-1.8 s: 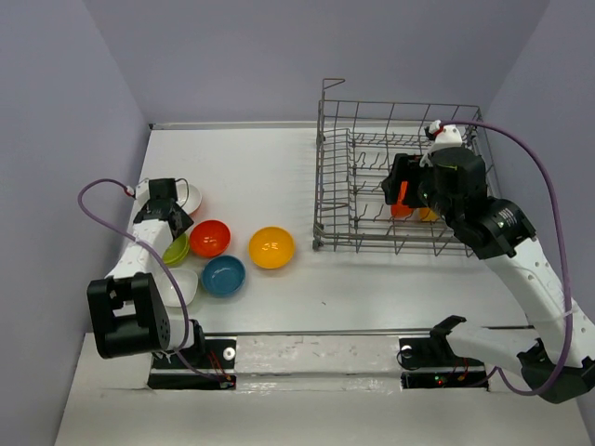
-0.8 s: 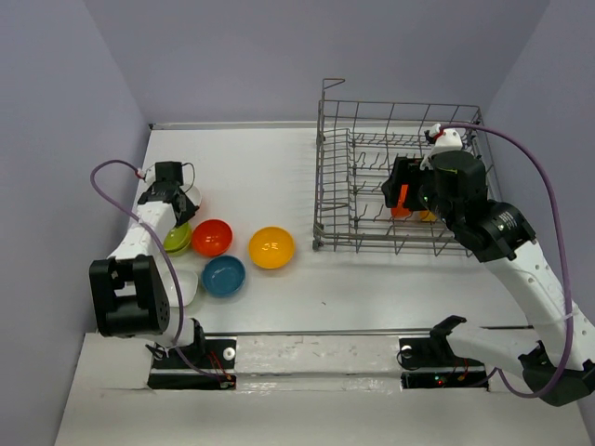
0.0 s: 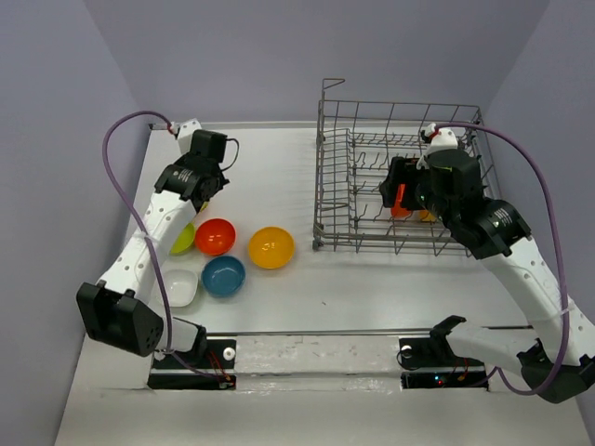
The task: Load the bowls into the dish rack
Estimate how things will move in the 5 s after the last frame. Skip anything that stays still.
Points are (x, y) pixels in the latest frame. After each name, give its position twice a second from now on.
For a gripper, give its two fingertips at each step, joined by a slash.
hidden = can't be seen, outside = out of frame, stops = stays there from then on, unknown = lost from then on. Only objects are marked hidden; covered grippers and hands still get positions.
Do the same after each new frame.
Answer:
lime green bowl: (191, 198) (234, 183) (248, 190) (251, 195) (251, 196) (251, 195) (251, 195) (251, 195) (249, 188) (244, 172) (242, 158)
robot's left gripper: (210, 181)/(210, 181) (257, 171)/(257, 171) (269, 186)/(269, 186) (266, 191)/(271, 191) (261, 189)/(272, 189) (230, 186)/(243, 183) (226, 199)/(238, 196) (231, 204)/(238, 202) (236, 197)/(236, 197) (223, 169)/(223, 169) (223, 162)/(223, 162)
robot's right gripper: (382, 185)/(410, 184) (382, 185)/(410, 184) (381, 185)/(409, 184) (381, 185)/(409, 184) (381, 185)/(409, 184) (381, 185)/(409, 184) (381, 185)/(409, 184) (380, 186)/(408, 184) (378, 186)/(406, 185) (345, 158)/(370, 157) (277, 151)/(302, 147)

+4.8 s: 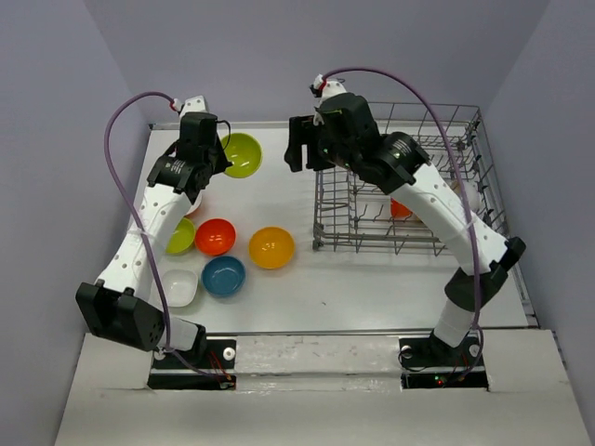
lime green bowl: (239, 155) (246, 162) (252, 164) (258, 166) (262, 164) (302, 148) (339, 140) (363, 162) (380, 182) (379, 185) (377, 187)
robot's left gripper: (219, 159)/(219, 159) (226, 164)/(226, 164) (235, 167)/(235, 167) (236, 168)/(236, 168) (238, 165)/(238, 165) (221, 159)/(254, 154) (190, 145)/(228, 138) (200, 159)/(237, 154) stops
robot's right gripper: (289, 154)/(315, 149) (269, 159)/(292, 155) (269, 158)/(291, 155) (274, 160)/(285, 158) (279, 160)/(280, 160) (291, 156)/(293, 155) (393, 128)/(394, 128) (407, 157)/(409, 157) (403, 171)/(404, 170) (402, 173)/(403, 173) (399, 175)/(400, 175)

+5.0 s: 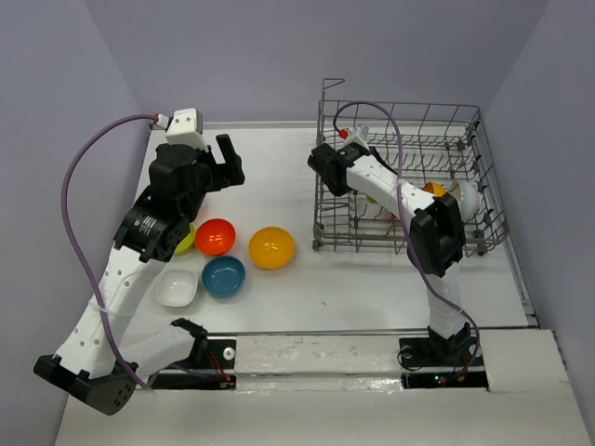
lime green bowl: (377, 187) (376, 187) (374, 188) (373, 188) (373, 188) (375, 187) (377, 186) (377, 185) (376, 185) (378, 181) (388, 168)
robot's right gripper: (399, 175)/(400, 175) (400, 174)/(400, 174) (396, 175)/(399, 174) (395, 176)/(399, 175) (390, 177)/(396, 175) (404, 170)/(413, 170) (391, 181)/(400, 182) (395, 181)/(405, 182) (393, 183)/(402, 184) (397, 185)/(397, 185) (412, 173)/(412, 173)

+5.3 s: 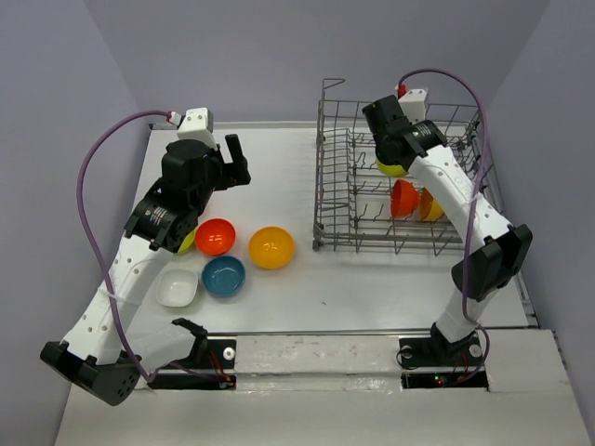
lime green bowl: (394, 159) (388, 163) (386, 166) (387, 171) (388, 175) (388, 175) (387, 174) (388, 177) (390, 180) (390, 176) (396, 151)
robot's right gripper: (421, 153)/(421, 153) (401, 160)/(401, 160) (393, 158)/(393, 158) (393, 160)/(393, 160) (393, 165)/(393, 165) (392, 165)/(392, 165) (391, 165)/(391, 165) (391, 166)/(391, 166) (396, 169)/(396, 169) (395, 164)/(395, 164) (399, 157)/(399, 157)

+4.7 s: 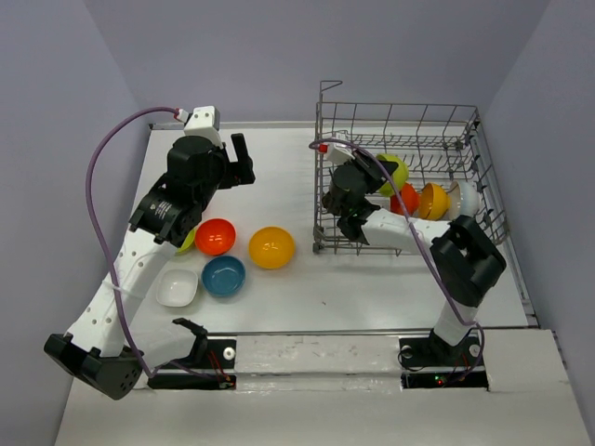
lime green bowl: (390, 175) (399, 140) (399, 113) (357, 118) (337, 125) (350, 137) (371, 149) (379, 164) (383, 174) (383, 179) (384, 180)
robot's left gripper: (215, 163)/(250, 161) (215, 163)/(250, 161) (216, 163)/(251, 161) (220, 163)/(254, 161) (220, 164)/(255, 161) (222, 164)/(256, 161) (223, 164)/(257, 160) (223, 163)/(257, 160) (223, 163)/(257, 160) (231, 164)/(264, 161) (239, 166)/(272, 165)
robot's right gripper: (396, 162)/(396, 162) (407, 140)/(407, 140) (445, 90)/(445, 90) (415, 63)/(415, 63) (356, 123)/(356, 123) (377, 129)/(377, 129) (400, 147)/(400, 147) (404, 160)/(404, 160) (409, 161)/(409, 161) (404, 165)/(404, 165) (398, 168)/(398, 168)

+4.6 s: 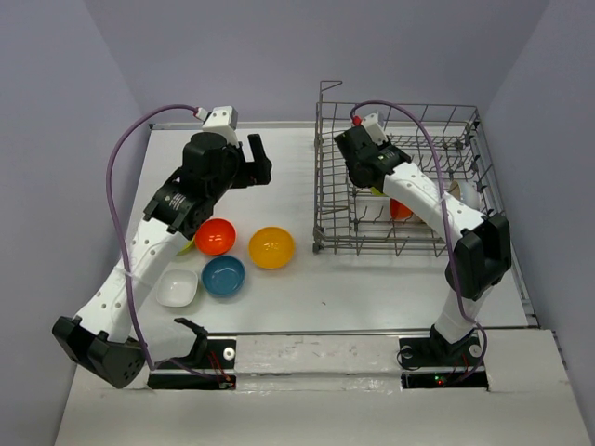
lime green bowl: (383, 179) (385, 181) (386, 182) (387, 184) (385, 188) (382, 193) (380, 194) (378, 192) (377, 189) (379, 185) (373, 171)
robot's right gripper: (403, 165)/(403, 165) (399, 168)/(399, 168) (396, 171)/(396, 171) (393, 173)/(393, 173) (387, 174)/(387, 174) (386, 175)/(386, 175) (382, 178)/(384, 175) (381, 177)/(382, 177) (382, 180)/(382, 180) (381, 176)/(381, 176) (396, 155)/(396, 155)

